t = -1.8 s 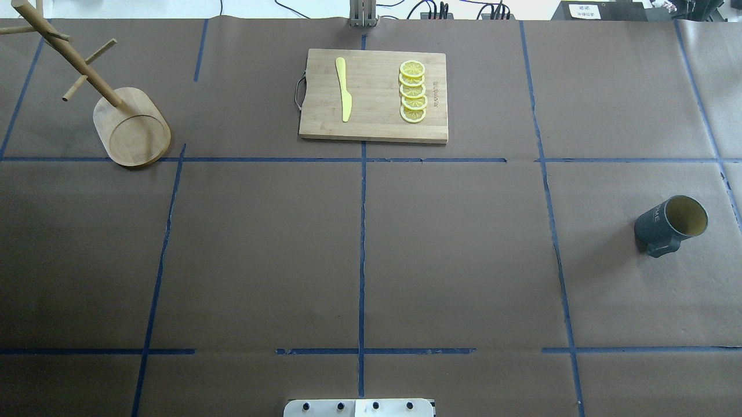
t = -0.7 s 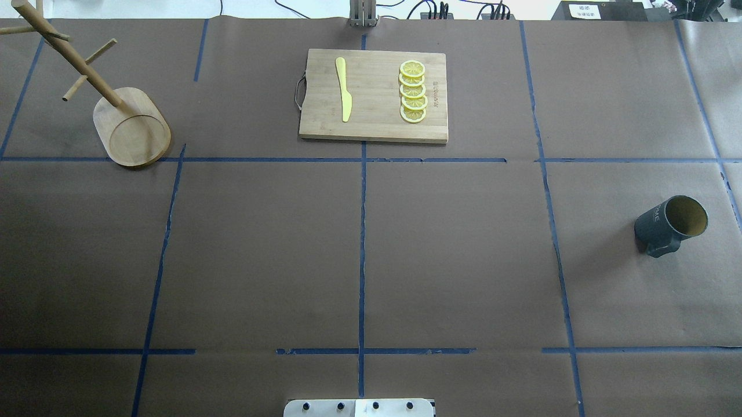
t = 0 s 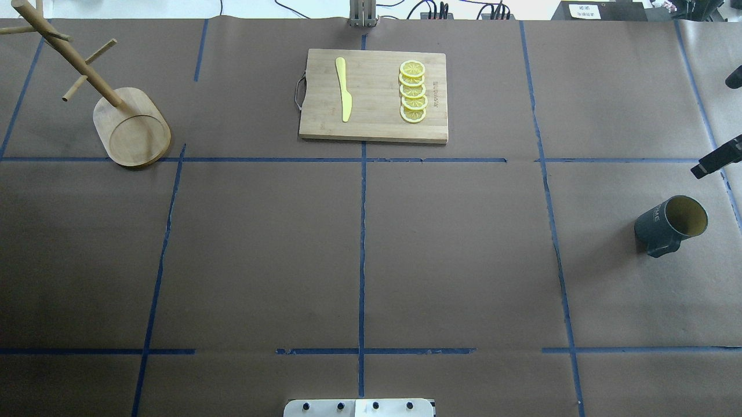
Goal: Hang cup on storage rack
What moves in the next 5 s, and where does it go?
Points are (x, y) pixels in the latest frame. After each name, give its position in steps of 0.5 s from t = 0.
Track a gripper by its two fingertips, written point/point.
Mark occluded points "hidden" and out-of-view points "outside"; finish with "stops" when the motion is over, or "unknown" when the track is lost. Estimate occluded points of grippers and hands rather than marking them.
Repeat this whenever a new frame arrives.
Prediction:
dark teal mug: (670, 226) (670, 226) (670, 226) (670, 226) (649, 206) (597, 192) (529, 189) (461, 187) (395, 203) (375, 219) (356, 235)
robot's right gripper: (682, 186)/(716, 169) (674, 208)/(707, 193) (666, 221)/(697, 207) (672, 219)/(678, 217) (662, 210)/(664, 209) (610, 180)/(612, 179) (518, 180)/(520, 179) (439, 208)/(441, 208) (390, 220)/(392, 221) (380, 242)/(382, 243) (368, 244)/(390, 245)

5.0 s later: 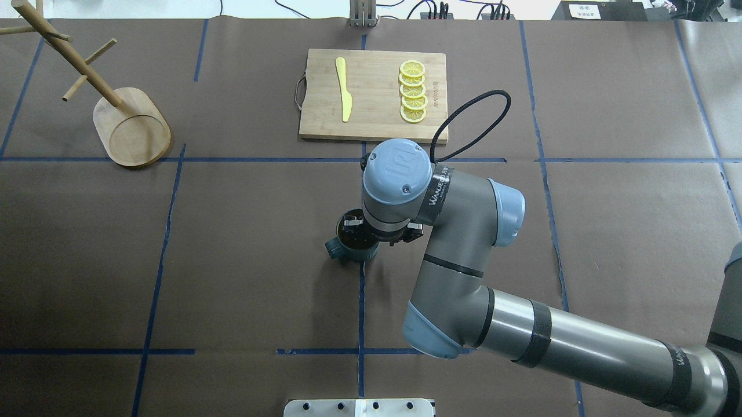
robot's left gripper: outside outside outside outside outside outside outside (62, 138)/(91, 164) (179, 162)/(203, 196) (267, 208)/(290, 246) (309, 231)/(332, 268)
robot's right gripper: (370, 245)/(389, 246) (371, 202)/(419, 205) (463, 154)/(511, 151) (614, 137)/(657, 122) outside outside outside outside stops

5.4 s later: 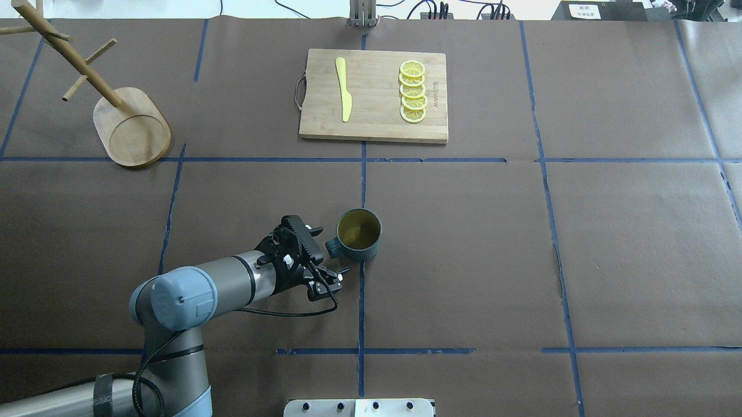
dark teal mug: (357, 235) (358, 235) (361, 235) (366, 230) (355, 204) (325, 157) (293, 114) (253, 88) (212, 62) (166, 40) (99, 36)
robot's left gripper: (320, 234)/(343, 270) (327, 240)/(348, 274) (339, 248)/(349, 264) (346, 247)/(351, 256) (346, 230)/(353, 237) (325, 190)/(332, 190) (293, 138)/(298, 133) (253, 80)/(253, 68) (203, 51)/(199, 37) (139, 46)/(132, 32) (93, 42)/(85, 29)

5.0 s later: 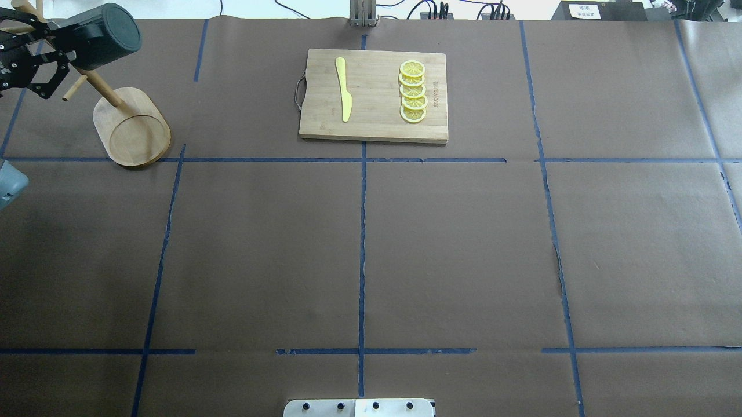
dark teal mug: (100, 36) (89, 32) (81, 41) (76, 48) stops
robot's left gripper: (94, 43)/(87, 29) (82, 37)/(74, 24) (72, 52)/(64, 40) (67, 57)/(59, 45) (67, 61)/(60, 49) (74, 60)/(62, 42) (76, 74)/(42, 22) (62, 61)/(23, 4) (35, 76)/(21, 25) outside/(0, 29) outside

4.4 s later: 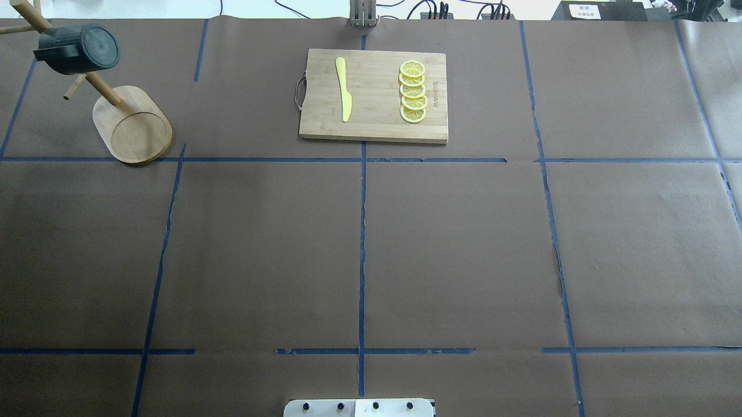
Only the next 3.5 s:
robot's left gripper: outside/(1, 27) outside outside outside outside outside outside outside

